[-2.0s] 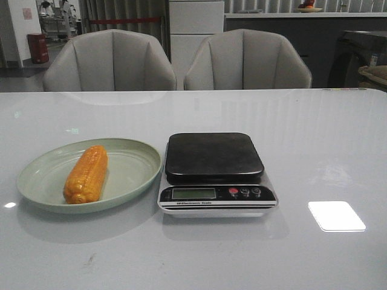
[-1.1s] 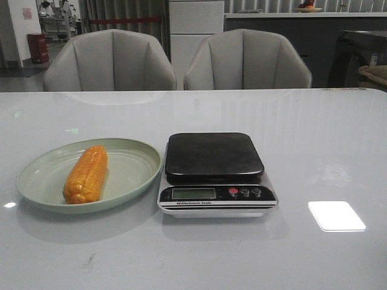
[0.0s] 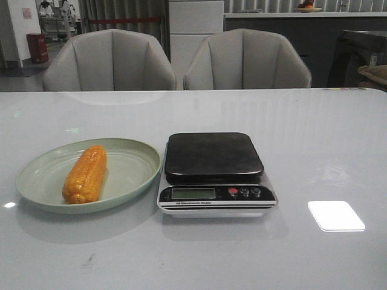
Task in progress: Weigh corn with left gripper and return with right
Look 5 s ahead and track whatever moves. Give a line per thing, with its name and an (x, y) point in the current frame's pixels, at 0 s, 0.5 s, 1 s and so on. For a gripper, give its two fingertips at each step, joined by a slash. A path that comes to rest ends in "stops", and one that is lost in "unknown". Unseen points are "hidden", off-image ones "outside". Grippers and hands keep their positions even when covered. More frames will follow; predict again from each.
orange corn cob: (86, 175) (86, 175) (86, 175) (86, 175) (89, 173) (111, 160) (182, 139) (211, 143) stops
robot's left gripper: outside outside outside (51, 137)/(88, 137) (74, 177)/(111, 178) (109, 165)/(127, 165) (184, 141)/(202, 139) (207, 154)/(240, 152) (180, 114)/(215, 112) (89, 85)/(125, 83) outside

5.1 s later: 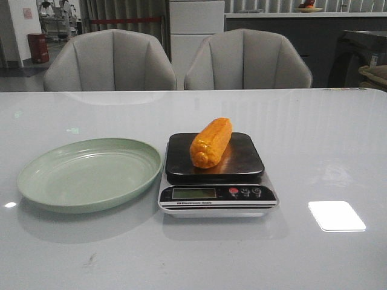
orange corn cob: (211, 143) (211, 143) (211, 143) (211, 143) (211, 143) (211, 143) (211, 143) (186, 132) (143, 115) (94, 173) (90, 175)
robot's right gripper: outside outside outside outside (373, 54)/outside (217, 63)/(270, 73) (192, 132)/(238, 140) (188, 152)/(219, 157) (121, 127)/(154, 133) (67, 180)/(107, 184) (79, 136)/(126, 137)

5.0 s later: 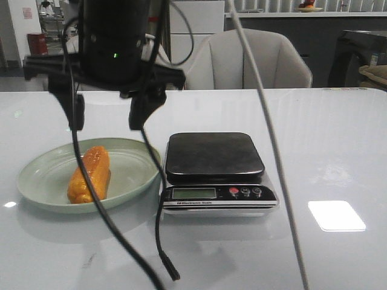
robot's right gripper: (79, 133)/(126, 134) outside outside outside outside outside outside outside outside outside outside

